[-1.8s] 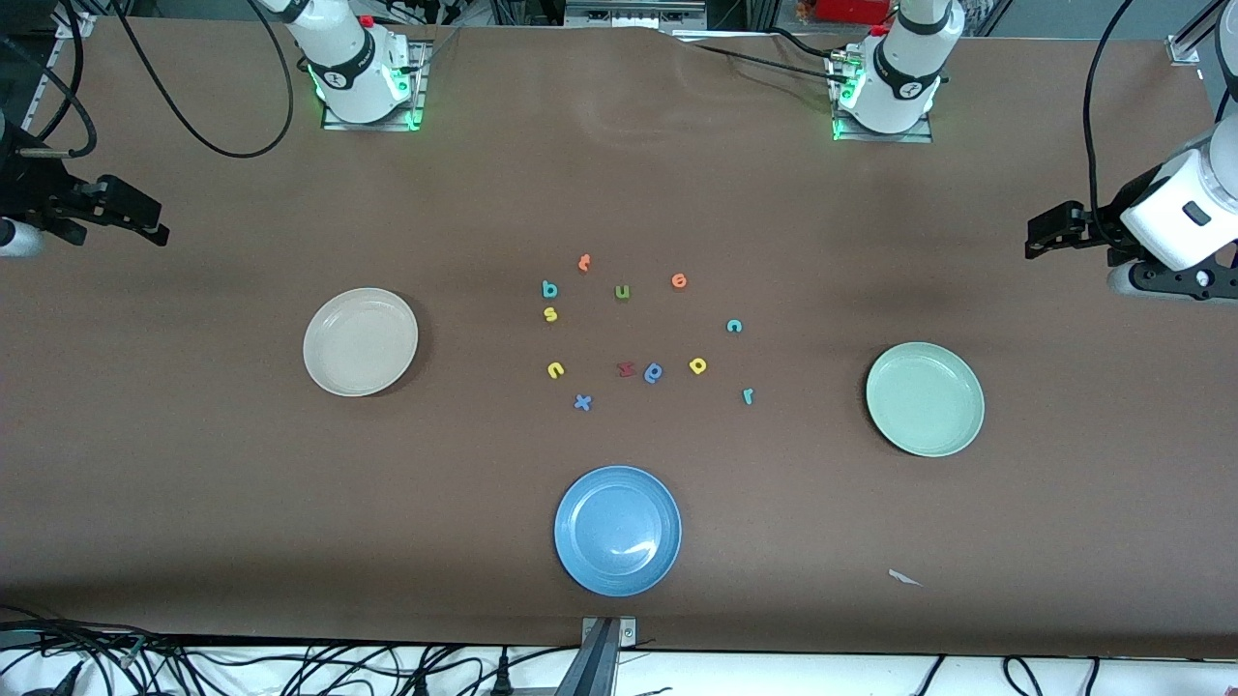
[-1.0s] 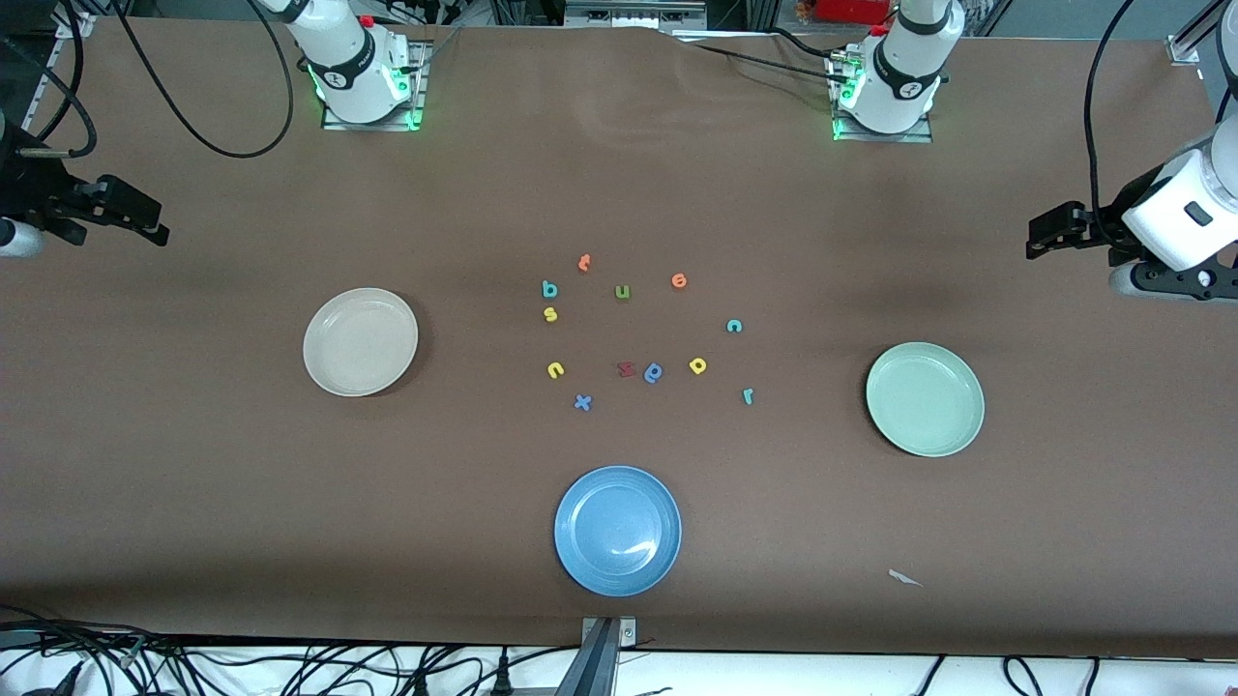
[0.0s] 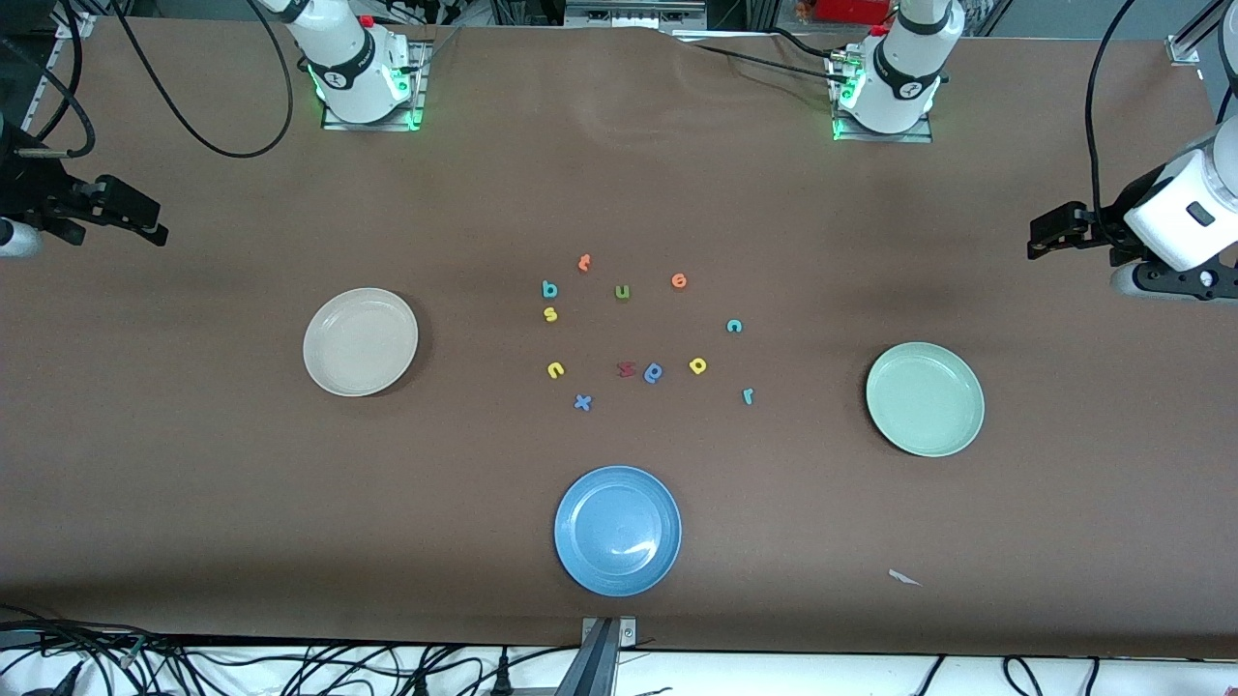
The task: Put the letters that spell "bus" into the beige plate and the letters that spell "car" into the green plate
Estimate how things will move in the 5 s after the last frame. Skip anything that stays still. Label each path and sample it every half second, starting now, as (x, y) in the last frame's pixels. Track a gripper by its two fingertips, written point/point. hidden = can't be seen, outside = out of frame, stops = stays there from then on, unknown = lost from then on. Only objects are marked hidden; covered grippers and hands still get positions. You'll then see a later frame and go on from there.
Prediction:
robot's left gripper: (1031, 251)/(1107, 258) (1031, 251)/(1107, 258) (1031, 251)/(1107, 258) (1031, 251)/(1107, 258) (1029, 253)/(1104, 259) (1015, 264)/(1088, 271) (993, 286)/(1062, 294) (936, 323)/(999, 332) (838, 337)/(899, 339) (770, 351)/(827, 348) (732, 341)/(784, 344)
robot's right gripper: (86, 239)/(161, 239) (86, 239)/(161, 239) (86, 239)/(161, 239) (86, 239)/(161, 240) (102, 252)/(179, 250) (154, 255)/(226, 250) (277, 311)/(342, 308) (413, 323)/(470, 335) (479, 321)/(530, 334) (522, 317)/(555, 326) (535, 309)/(564, 317)

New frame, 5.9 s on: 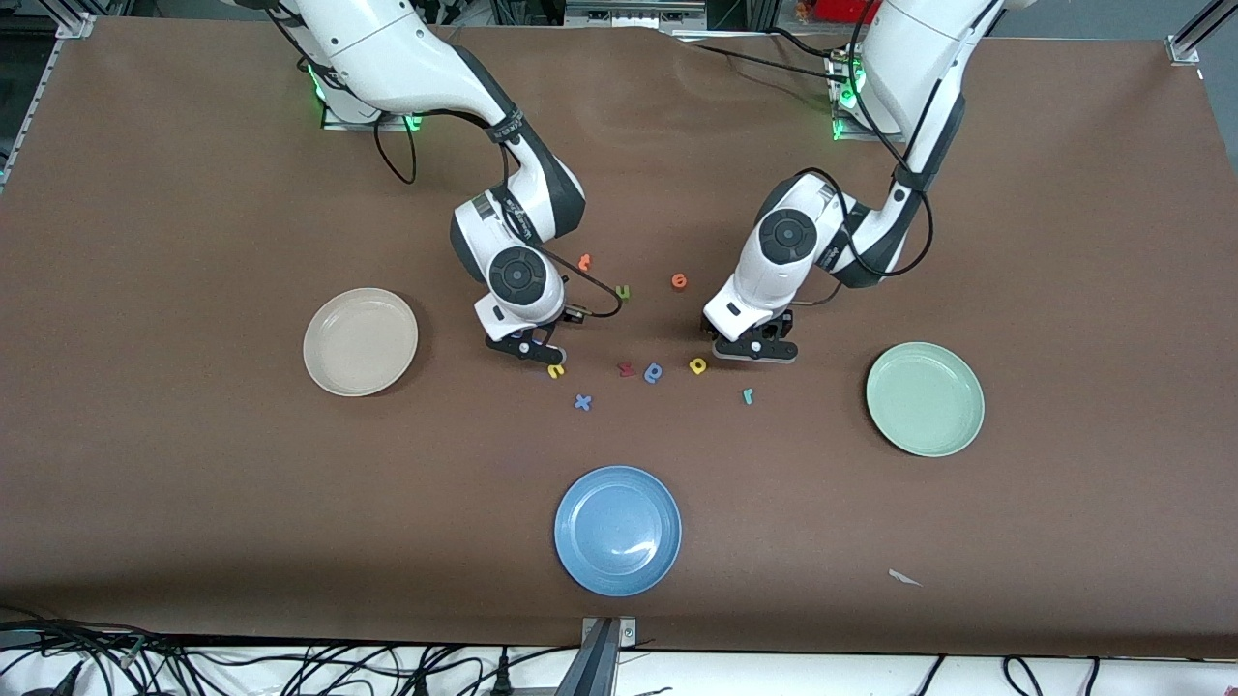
robot's left gripper: (713, 334)/(757, 338) (715, 325)/(754, 327) (718, 323)/(753, 324) (720, 322)/(744, 323) (721, 323)/(737, 323) (724, 323)/(738, 324) (774, 342)/(790, 343) (852, 362)/(867, 367) (915, 379)/(930, 385) (919, 378)/(947, 393) (867, 386)/(919, 401)
robot's right gripper: (544, 311)/(556, 315) (494, 311)/(508, 315) (391, 311)/(406, 314) (367, 311)/(383, 313) (374, 290)/(413, 296) (468, 284)/(503, 296) (523, 280)/(557, 290) (532, 284)/(561, 292) (543, 287)/(558, 290) (514, 283)/(528, 287) (395, 289)/(410, 294)

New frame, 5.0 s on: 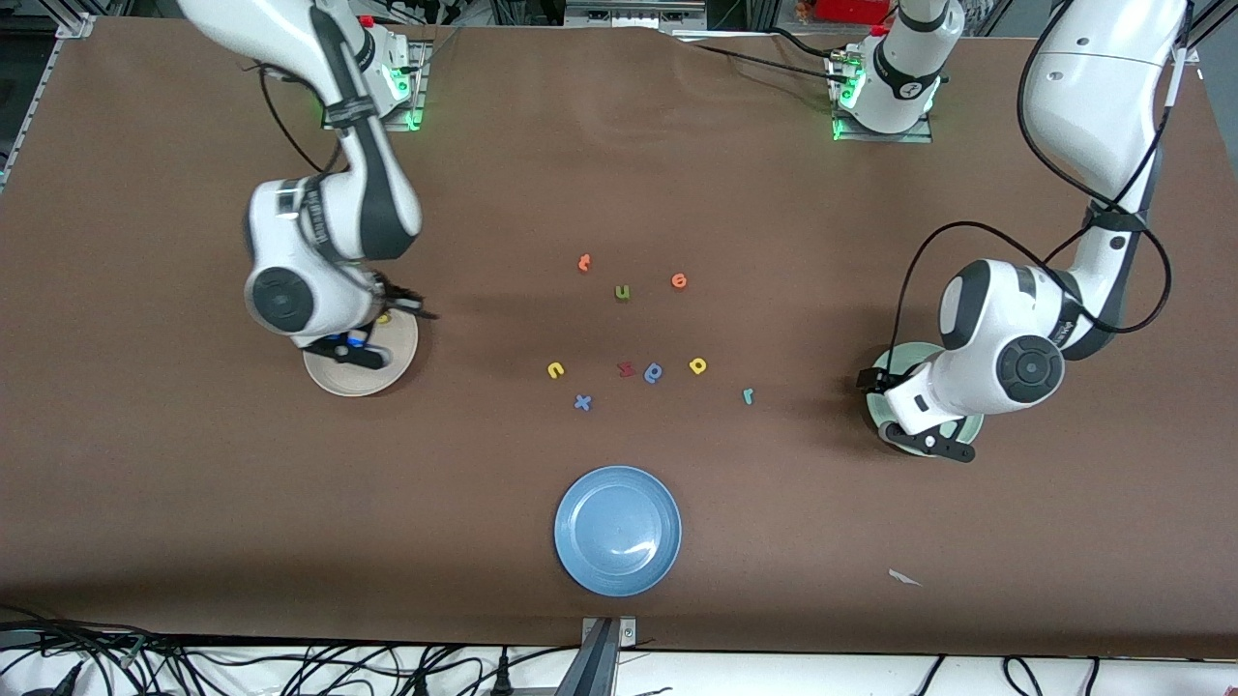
robot's left gripper: (864, 387)/(916, 402) (778, 394)/(829, 398) (734, 388)/(784, 386) (724, 395)/(768, 392) (726, 393)/(755, 391) (733, 394)/(752, 393) (739, 394)/(748, 394) (741, 397)/(750, 396) (806, 407)/(816, 407) (901, 397)/(911, 400) (911, 389)/(940, 404)
robot's right gripper: (389, 290)/(403, 295) (316, 311)/(329, 314) (331, 316)/(354, 320) (333, 322)/(384, 326) (434, 341)/(487, 331) (519, 365)/(552, 355) (532, 375)/(564, 365) (540, 373)/(564, 365) (538, 371)/(551, 367) (405, 364)/(420, 360) (348, 355)/(362, 352)

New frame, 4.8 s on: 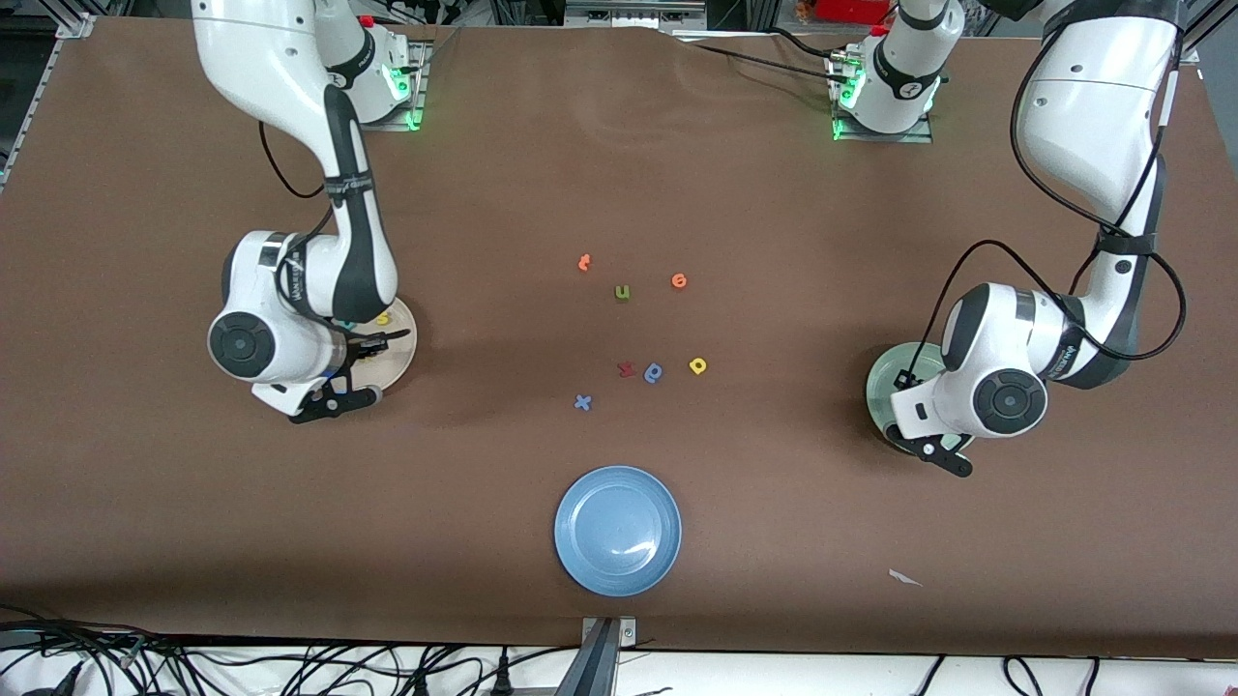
robot's left gripper: (915, 392)/(931, 400) (880, 389)/(930, 407) (799, 401)/(852, 406) (710, 393)/(760, 385) (680, 382)/(727, 368) (678, 375)/(719, 363) (682, 369)/(714, 360) (689, 368)/(711, 363) (692, 367)/(707, 364) (704, 371)/(718, 367) (785, 387)/(801, 386)
robot's right gripper: (357, 354)/(371, 351) (335, 358)/(369, 351) (247, 363)/(305, 357) (174, 329)/(238, 321) (186, 309)/(250, 301) (175, 271)/(241, 269) (106, 243)/(178, 243) (101, 249)/(173, 250) (121, 257)/(191, 257) stops

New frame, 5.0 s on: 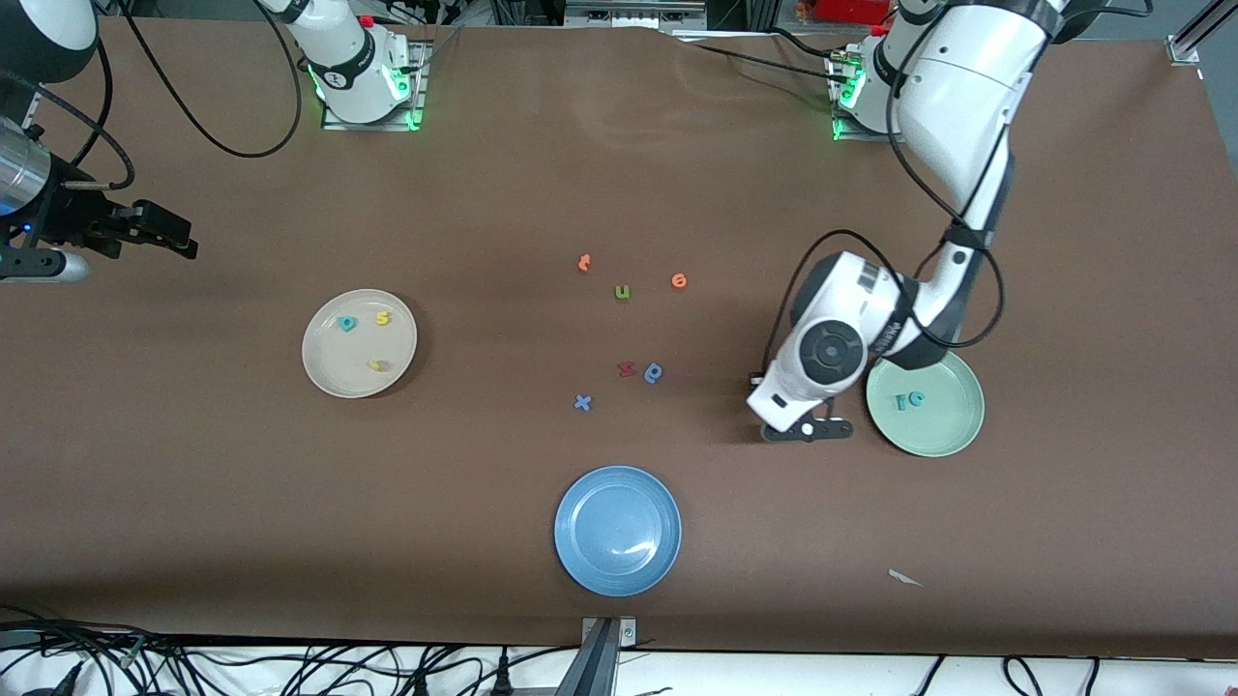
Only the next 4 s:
robot's left gripper: (775, 385)/(791, 384) (866, 393)/(882, 397) (926, 396)/(946, 408) (915, 390)/(967, 413) (939, 374)/(999, 391) (999, 359)/(1066, 369) (1034, 313)/(1109, 317) (1031, 289)/(1109, 293) (1040, 281)/(1116, 283)
robot's right gripper: (122, 252)/(192, 253) (131, 293)/(200, 294) (123, 295)/(193, 295) (103, 291)/(175, 293) (85, 277)/(160, 278) (84, 266)/(159, 268) stops

